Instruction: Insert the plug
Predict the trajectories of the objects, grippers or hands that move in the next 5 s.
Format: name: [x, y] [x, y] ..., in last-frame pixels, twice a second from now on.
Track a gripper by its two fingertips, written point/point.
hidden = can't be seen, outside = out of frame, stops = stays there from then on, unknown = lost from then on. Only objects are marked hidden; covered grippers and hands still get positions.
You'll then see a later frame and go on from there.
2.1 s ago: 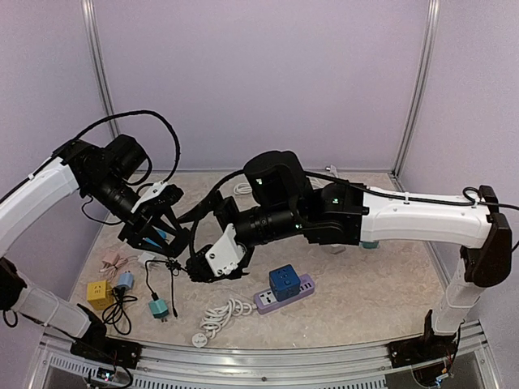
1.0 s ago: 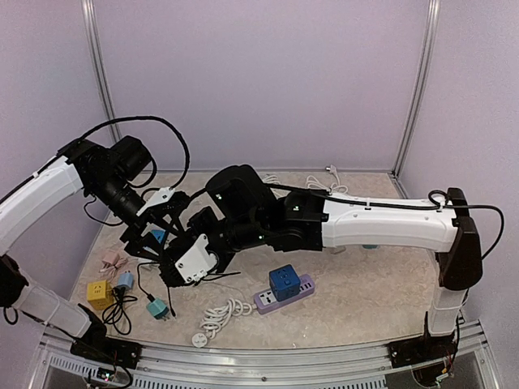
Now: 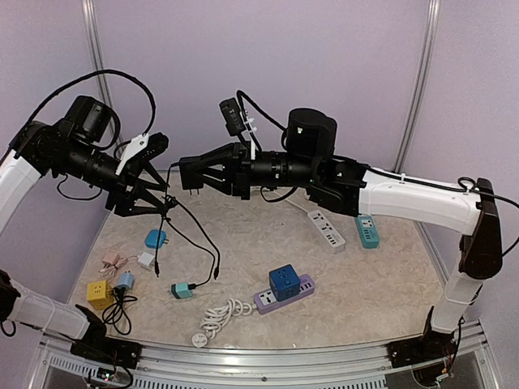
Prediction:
black plug adapter: [191, 173] [186, 168] [184, 165] [183, 165] [185, 166] [186, 166] [186, 167] [186, 167] [208, 189] [232, 227] [250, 262]
robot's left gripper: [166, 188]/[165, 209] [172, 167]/[169, 187] [185, 172]/[183, 184] [185, 175]/[183, 182] [184, 173]/[184, 181] [183, 170]/[186, 178] [182, 171]/[185, 178] [181, 172]/[184, 179] [179, 176]/[188, 202] [169, 226]/[171, 253] [143, 216]/[148, 248]
robot's right gripper: [188, 170]/[191, 165] [183, 167]/[186, 162] [181, 162]/[184, 156] [180, 163]/[183, 158] [177, 169]/[194, 154] [177, 149]/[203, 146] [179, 157]/[193, 155] [180, 158]/[193, 156] [191, 183]/[204, 180] [225, 238]/[237, 232] [242, 264]/[253, 256]

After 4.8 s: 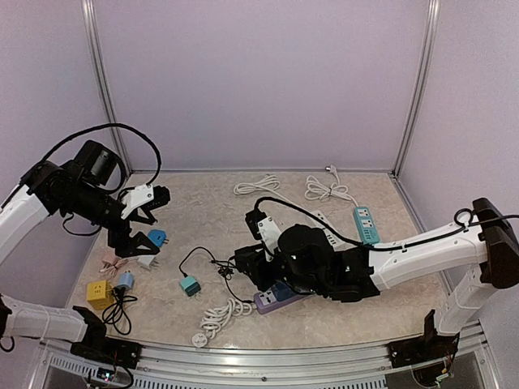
black plug adapter: [246, 259] [253, 260] [254, 249] [253, 247] [250, 251] [248, 249] [246, 246] [243, 244] [241, 248] [240, 254] [240, 254]
robot's left gripper: [154, 222]/[158, 252] [161, 198]/[166, 228] [204, 235]/[204, 259] [218, 257]/[223, 277] [232, 257]/[236, 267] [228, 240]/[237, 258] [234, 244]/[241, 259] [238, 244]/[242, 253] [236, 246]/[240, 256] [237, 254]/[239, 265] [237, 255]/[239, 265]
robot's right gripper: [237, 258]/[248, 251] [246, 259]/[256, 250] [248, 244]/[260, 237] [245, 246]/[257, 239] [242, 252]/[254, 244] [243, 249]/[255, 241] [238, 246]/[250, 237] [235, 244]/[246, 236] [229, 258]/[254, 227] [248, 258]/[245, 221] [240, 264]/[238, 247]

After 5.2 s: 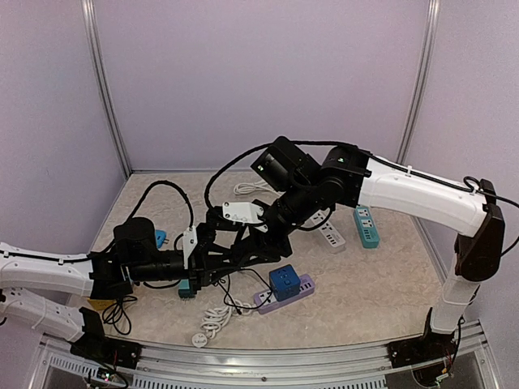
black plug adapter: [240, 254] [239, 255] [237, 246] [235, 238] [235, 238] [236, 237] [237, 239] [234, 223] [273, 127] [279, 189] [283, 208]
robot's left gripper: [237, 255]/[239, 265] [237, 256]/[240, 266] [233, 248]/[239, 273] [231, 231]/[237, 254] [236, 239]/[238, 246] [236, 238]/[239, 248] [235, 241]/[238, 251] [222, 232]/[236, 274] [195, 221]/[214, 263] [228, 283]/[227, 313] [247, 291]/[243, 315]
robot's right gripper: [240, 265]/[237, 246] [237, 261]/[236, 250] [241, 247]/[239, 236] [237, 237]/[236, 226] [237, 237]/[235, 226] [239, 241]/[238, 223] [234, 245]/[233, 231] [233, 216]/[234, 207] [272, 118]/[278, 113] [274, 212]/[279, 207] [279, 212]/[283, 206]

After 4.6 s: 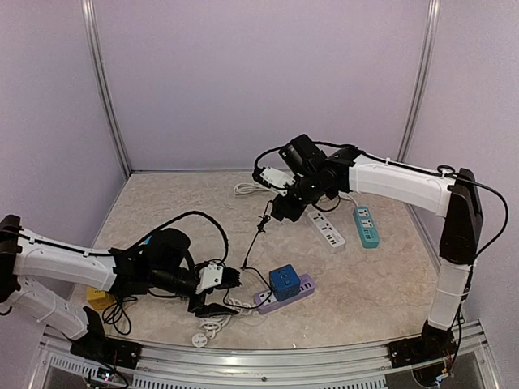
black plug adapter: [281, 208] [284, 207] [277, 215] [257, 243] [254, 275] [258, 279] [263, 280] [263, 280] [263, 279] [262, 276] [263, 273]
teal charger with black cable: [187, 289] [187, 289] [186, 288] [178, 283] [178, 283] [178, 283] [178, 283] [178, 283] [178, 283] hidden hidden
robot's left gripper: [239, 285]/[236, 312] [244, 295]/[241, 314] [222, 256]/[223, 256] [172, 231]/[178, 243] [174, 237]/[185, 273] [174, 243]/[185, 279] [175, 242]/[186, 277] [191, 239]/[204, 273] [198, 262]/[207, 294] [226, 270]/[233, 294] [249, 271]/[255, 293]
robot's right gripper: [276, 212]/[280, 207] [279, 212]/[283, 206] [272, 220]/[275, 214] [250, 250]/[251, 242] [251, 281]/[250, 274] [257, 288]/[256, 281] [261, 288]/[260, 281] [261, 288]/[260, 281] [260, 285]/[259, 279] [261, 284]/[259, 277] [264, 278]/[261, 271]

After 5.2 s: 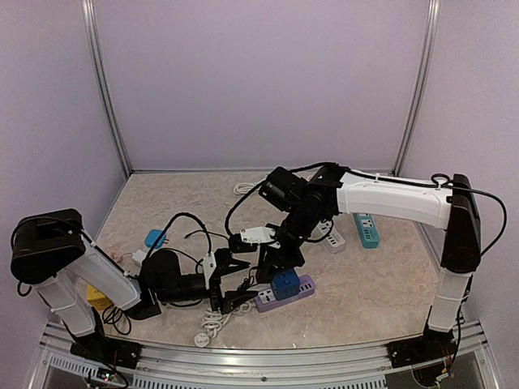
robot's left gripper: [248, 265]/[257, 292] [247, 264]/[254, 286] [252, 265]/[256, 279] [253, 269]/[256, 277] [252, 266]/[255, 274] [252, 267]/[255, 275] [250, 268]/[253, 276] [250, 268]/[253, 276] [235, 259]/[249, 290] [201, 253]/[222, 286] [190, 243]/[213, 274]
robot's right gripper: [263, 277]/[261, 270] [262, 274]/[260, 266] [259, 271]/[257, 264] [258, 271]/[256, 263] [259, 266]/[255, 245] [254, 264]/[251, 250] [255, 264]/[253, 250] [256, 265]/[254, 257] [256, 264]/[255, 258] [255, 278]/[255, 271] [257, 283]/[257, 276]

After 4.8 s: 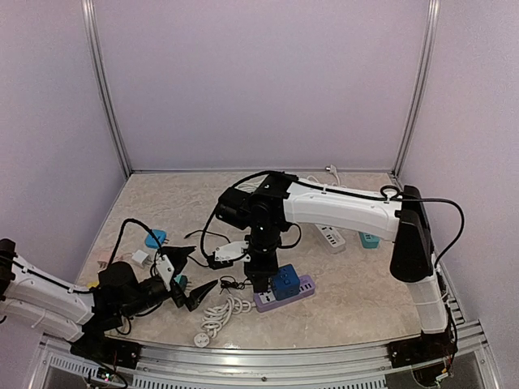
black plug adapter: [260, 281] [264, 282] [264, 282] [260, 284] [263, 285] [266, 286] [269, 286] stops
robot's left gripper: [194, 248]/[216, 280] [190, 242]/[213, 274] [191, 244]/[213, 276] [169, 229]/[193, 260] [165, 228]/[189, 257] [166, 229]/[190, 258] [167, 230]/[191, 259] [168, 230]/[191, 260] [166, 231]/[188, 261] [132, 189]/[158, 214] [96, 238]/[117, 259]
robot's right gripper: [256, 283]/[255, 276] [258, 284]/[258, 277] [258, 284]/[257, 277] [255, 286]/[254, 279] [257, 288]/[256, 281] [263, 290]/[261, 283] [267, 289]/[266, 282] [268, 297]/[265, 279] [249, 275]/[251, 238] [292, 218]/[322, 202] [291, 232]/[317, 228]

